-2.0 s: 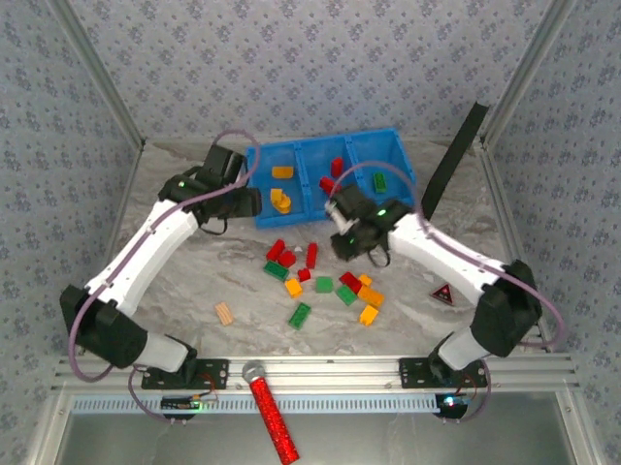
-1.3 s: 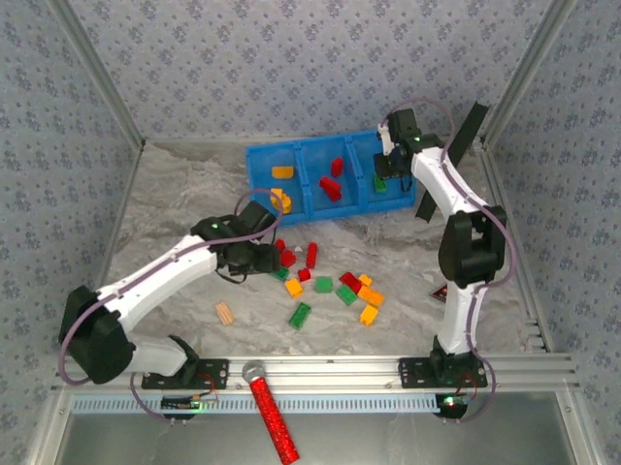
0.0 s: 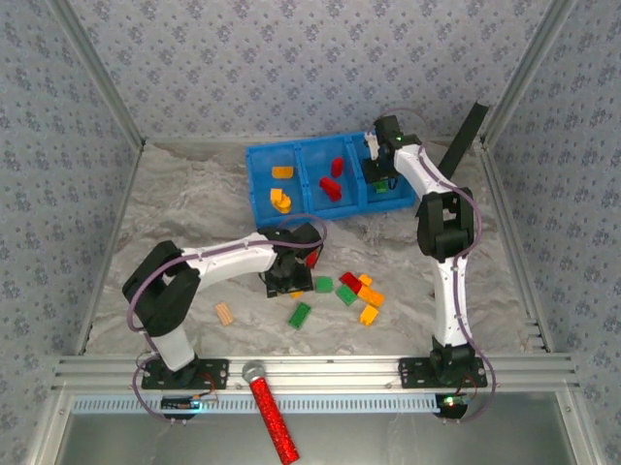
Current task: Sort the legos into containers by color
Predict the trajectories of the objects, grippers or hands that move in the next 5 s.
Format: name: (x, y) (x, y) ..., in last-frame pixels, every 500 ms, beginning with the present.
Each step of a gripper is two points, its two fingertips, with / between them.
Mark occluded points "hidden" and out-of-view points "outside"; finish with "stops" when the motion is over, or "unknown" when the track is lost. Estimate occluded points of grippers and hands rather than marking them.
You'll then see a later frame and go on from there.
yellow square lego: (294, 290) (294, 290) hidden hidden hidden hidden hidden hidden hidden (281, 186) (281, 186)
long red lego: (311, 256) (311, 256) (311, 256) (311, 256) (311, 256) (311, 256) (311, 256) (315, 250) (325, 236) (335, 223) hidden
robot's left gripper: (281, 294)/(303, 290) (284, 293)/(303, 290) (284, 296)/(295, 294) (281, 246)/(293, 244) (266, 184)/(276, 181) (272, 178)/(282, 176) (275, 176)/(285, 173) (273, 179)/(283, 176) (270, 179)/(285, 175) (267, 156)/(285, 153) (239, 173)/(259, 170)
robot's right gripper: (368, 177)/(381, 174) (369, 176)/(382, 173) (367, 171)/(383, 168) (350, 207)/(366, 204) (329, 227)/(345, 227) (311, 251)/(328, 251) (303, 253)/(320, 251) (302, 255)/(318, 253) (310, 256)/(317, 255) (327, 229)/(334, 227) (346, 181)/(353, 179)

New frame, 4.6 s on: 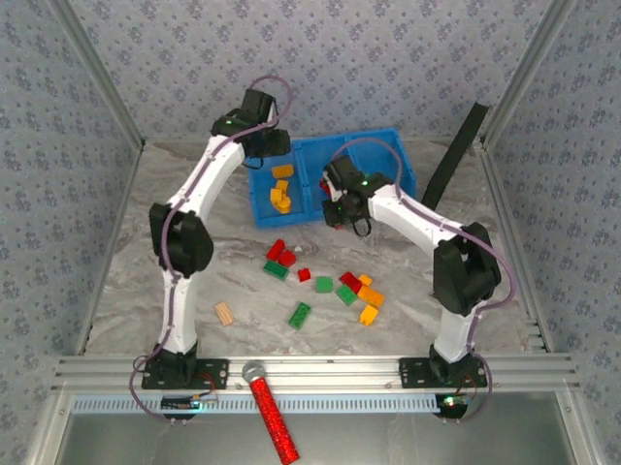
long red lego: (337, 220) hidden (335, 194) (331, 198) (326, 203) stops
robot's left gripper: (265, 149)/(283, 147) (232, 192)/(253, 190) (218, 238)/(241, 235) (217, 252)/(239, 249) (224, 256)/(246, 254) (289, 248)/(310, 255) (342, 257)/(359, 271) (355, 265)/(369, 279) (361, 272)/(374, 286) (363, 274)/(376, 286) (363, 277)/(372, 284)
robot's right gripper: (332, 218)/(339, 216) (344, 180)/(351, 178) (337, 182)/(343, 180) (321, 192)/(328, 189) (320, 195)/(332, 191) (327, 173)/(341, 169) (375, 176)/(394, 174) (415, 214)/(437, 218) (422, 222)/(443, 228) (422, 225)/(441, 230) (420, 226)/(439, 231)

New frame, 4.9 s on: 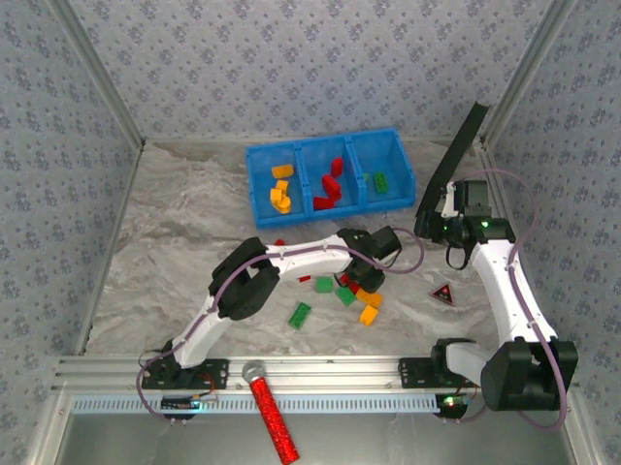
green square lego: (323, 284) (323, 284) (323, 284) (323, 284) (323, 284) hidden hidden (326, 294) (325, 294) (340, 264) (359, 226)
robot's left gripper: (363, 278)/(372, 285) (356, 254)/(364, 259) (315, 183)/(326, 185) (272, 172)/(282, 172) (269, 179)/(279, 179) (271, 182)/(284, 182) (272, 181)/(287, 181) (268, 177)/(285, 177) (257, 173)/(275, 173) (247, 174)/(267, 173) (241, 177)/(260, 176)
robot's right gripper: (421, 226)/(440, 231) (409, 239)/(427, 242) (359, 266)/(376, 262) (330, 280)/(345, 268) (315, 280)/(328, 266) (315, 286)/(327, 270) (317, 293)/(329, 271) (333, 314)/(334, 283) (335, 308)/(330, 278) (329, 303)/(326, 285) (325, 269)/(326, 259)

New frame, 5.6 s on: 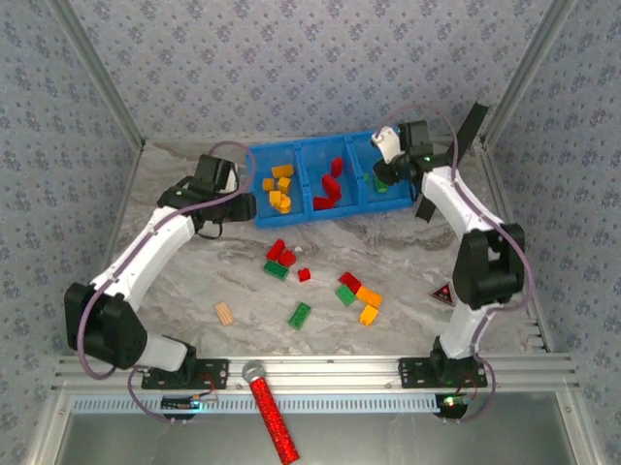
robot's left gripper: (231, 209)/(251, 208) (257, 253)/(277, 255) (301, 285)/(319, 294) (344, 301)/(362, 312) (354, 309)/(371, 323) (358, 313)/(374, 326) (363, 319)/(370, 325) (348, 293)/(356, 299) (283, 205)/(293, 206) (275, 190)/(284, 191) (277, 187)/(286, 188)
robot's right gripper: (380, 169)/(388, 163) (376, 154)/(385, 150) (375, 173)/(383, 168) (372, 178)/(383, 171) (373, 180)/(386, 172) (371, 174)/(389, 164) (374, 166)/(394, 156) (374, 166)/(398, 156) (359, 173)/(390, 155) (342, 222)/(370, 201) (338, 277)/(364, 258)

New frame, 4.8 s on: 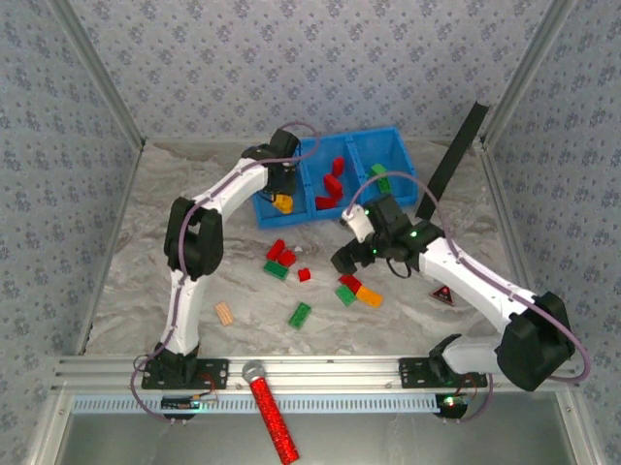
red rectangular lego: (350, 282) (350, 282) (350, 282) (351, 283) (351, 283) (348, 267) (344, 242) (343, 226) (341, 209) (341, 200) (342, 200)
robot's left gripper: (276, 188)/(285, 189) (277, 189)/(287, 189) (275, 186)/(289, 187) (269, 163)/(284, 163) (261, 164)/(277, 165) (255, 152)/(274, 154) (257, 192)/(276, 196) (251, 218)/(270, 225) (256, 230)/(275, 237) (296, 258)/(312, 271) (341, 298)/(341, 318)
robot's right gripper: (338, 258)/(364, 238) (340, 284)/(366, 267) (341, 287)/(368, 271) (340, 285)/(366, 271) (339, 283)/(361, 273) (346, 281)/(356, 276) (336, 225)/(345, 221) (334, 196)/(342, 192) (330, 196)/(343, 191) (328, 190)/(344, 183) (348, 180)/(369, 172)

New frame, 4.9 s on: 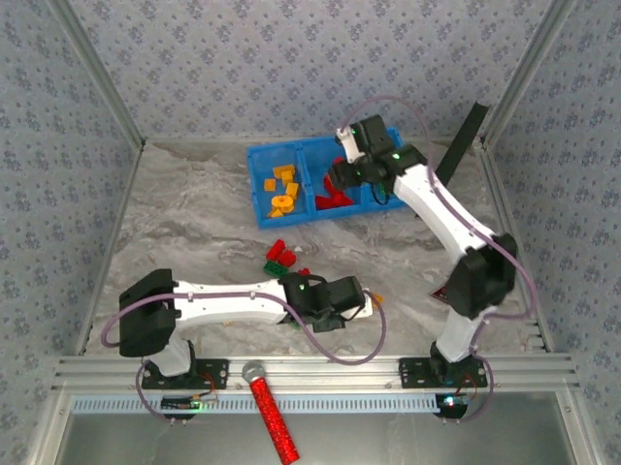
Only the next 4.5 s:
long orange-yellow lego: (370, 297) hidden hidden (368, 303) (366, 290) (363, 277) (361, 264) stops
robot's left gripper: (334, 297)/(337, 316) (361, 297)/(358, 316) (376, 281)/(372, 301) (373, 286)/(368, 307) (368, 289)/(363, 309) (368, 292)/(366, 305) (353, 219)/(357, 229) (325, 187)/(336, 201) (356, 235)/(365, 257) (357, 243)/(367, 270)
robot's right gripper: (337, 176)/(357, 167) (392, 200)/(418, 196) (407, 207)/(433, 207) (410, 204)/(434, 207) (410, 203)/(433, 206) (412, 202)/(435, 206) (413, 204)/(437, 208) (401, 214)/(426, 218) (402, 219)/(430, 223) (403, 222)/(432, 227)

